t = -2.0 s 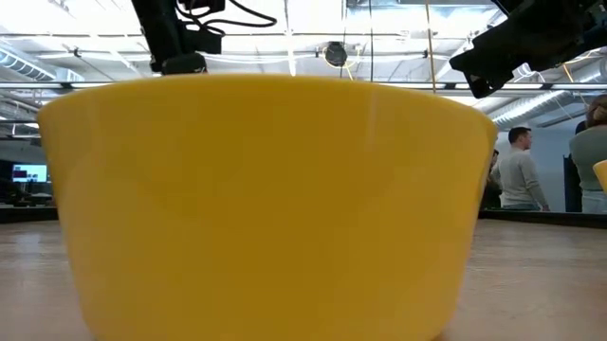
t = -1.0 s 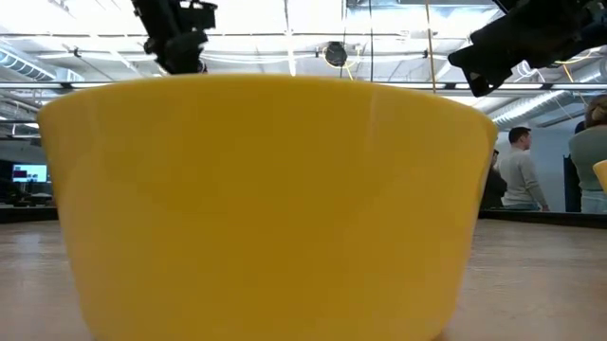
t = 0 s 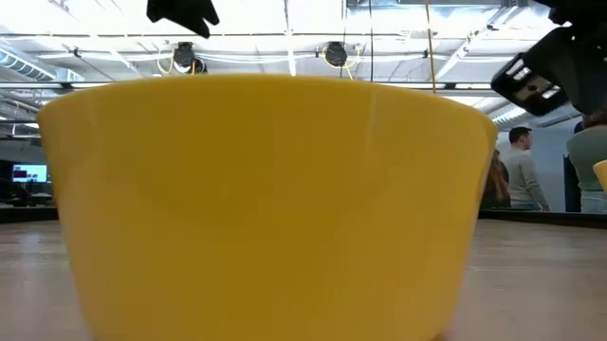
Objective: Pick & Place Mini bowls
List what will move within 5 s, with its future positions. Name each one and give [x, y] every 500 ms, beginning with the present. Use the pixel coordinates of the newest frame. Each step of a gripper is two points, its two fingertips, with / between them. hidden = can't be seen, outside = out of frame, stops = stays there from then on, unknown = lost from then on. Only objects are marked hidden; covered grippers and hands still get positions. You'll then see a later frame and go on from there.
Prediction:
yellow mini bowl: [603, 177] [601, 186] [599, 195] [598, 204] hidden hidden hidden hidden hidden hidden hidden
robot's left gripper: [213, 37]/[220, 24] [211, 29]/[218, 14] [210, 24]/[215, 7] [210, 24]/[215, 7] [210, 24]/[215, 7] [209, 25]/[214, 7] [209, 26]/[214, 9] [208, 26]/[214, 9] [205, 77]/[212, 64] [236, 135]/[246, 130] [251, 182]/[263, 183]
robot's right gripper: outside/[578, 121] outside/[586, 194] outside/[596, 246] [595, 242]/[591, 242] [387, 166]/[387, 166] [293, 166]/[293, 166] [266, 197]/[266, 197] [268, 193]/[270, 194] [345, 96]/[340, 105] [437, 85]/[427, 101] [459, 104]/[449, 120]

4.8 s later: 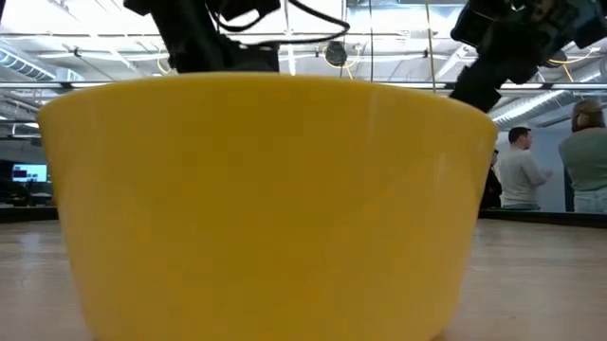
yellow mini bowl: hidden hidden hidden [256, 78] [216, 58] [175, 79] hidden hidden hidden hidden hidden
robot's left gripper: [249, 164]/[260, 163] [250, 206]/[261, 209] [255, 218]/[255, 218] [263, 113]/[263, 113] [213, 60]/[213, 60] [159, 85]/[160, 85] [155, 93]/[156, 92] [144, 101]/[145, 101] [127, 103]/[129, 103] [122, 105]/[125, 105] [126, 114]/[130, 115]
robot's right gripper: [455, 99]/[445, 115] [460, 105]/[449, 121] [460, 106]/[449, 121] [461, 108]/[450, 123] [462, 109]/[451, 124] [462, 110]/[451, 124] [464, 131]/[453, 144] [465, 137]/[453, 149] [470, 142]/[455, 152] stops

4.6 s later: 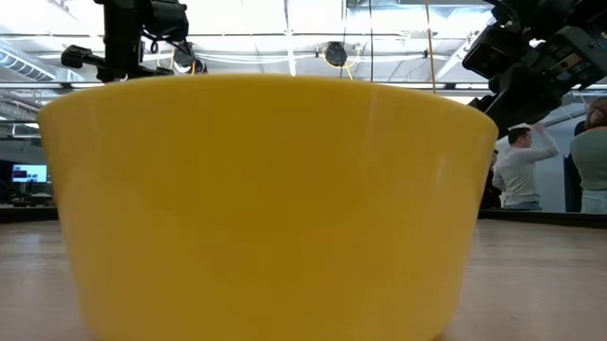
yellow mini bowl: [267, 210] [267, 210] [267, 210] [267, 210] [267, 210] [267, 210] [254, 211] [247, 189] [303, 125] [295, 89] [234, 96]
robot's left gripper: [123, 106]/[126, 107] [126, 112]/[129, 113] [182, 82]/[185, 81] [253, 48]/[255, 44] [251, 32]/[251, 12] [203, 151]/[218, 103] [203, 195]/[219, 165] [215, 184]/[216, 182] [297, 136]/[298, 136] [272, 68]/[272, 68] [197, 60]/[197, 60]

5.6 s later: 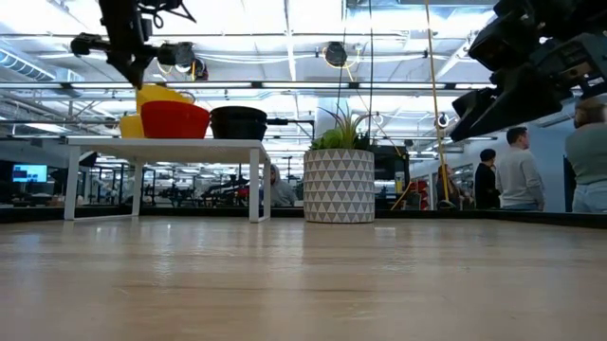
yellow mini bowl: [162, 105] [149, 110] [147, 114] [147, 118] [147, 120] stops
robot's left gripper: [144, 88]/[145, 88] [130, 92]/[130, 92] [131, 95]/[132, 95] [130, 106]/[135, 107] [124, 97]/[144, 97] [122, 63]/[140, 55] [109, 36]/[124, 21] [109, 28]/[120, 12] [139, 38]/[148, 20] [192, 36]/[192, 13] [171, 54]/[178, 36]
robot's right gripper: [470, 141]/[453, 147] [470, 129]/[452, 135] [470, 129]/[452, 135] [470, 129]/[452, 135] [464, 127]/[448, 133] [464, 69]/[451, 79] [480, 32]/[466, 46] [477, 58]/[463, 71] [475, 67]/[462, 79] [463, 89]/[455, 99] [458, 105]/[454, 112]

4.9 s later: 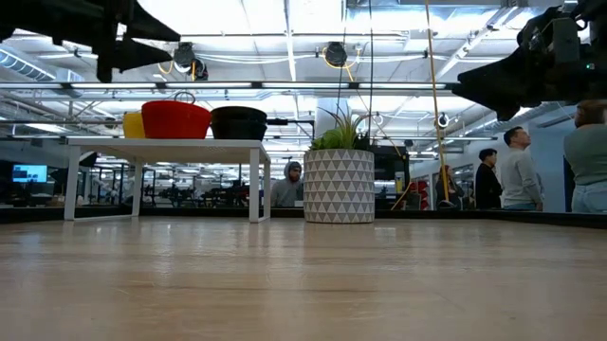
robot's left gripper: [177, 52]/[182, 34] [168, 87]/[174, 68] [169, 122]/[175, 105] [168, 119]/[177, 106] [179, 113]/[181, 95] [179, 113]/[181, 95] [165, 69]/[162, 46] [152, 47]/[146, 22] stops
robot's right gripper: [458, 103]/[454, 111] [458, 108]/[454, 115] [458, 108]/[454, 115] [458, 108]/[454, 115] [458, 108]/[454, 115] [460, 101]/[455, 109] [467, 72]/[462, 83] stops

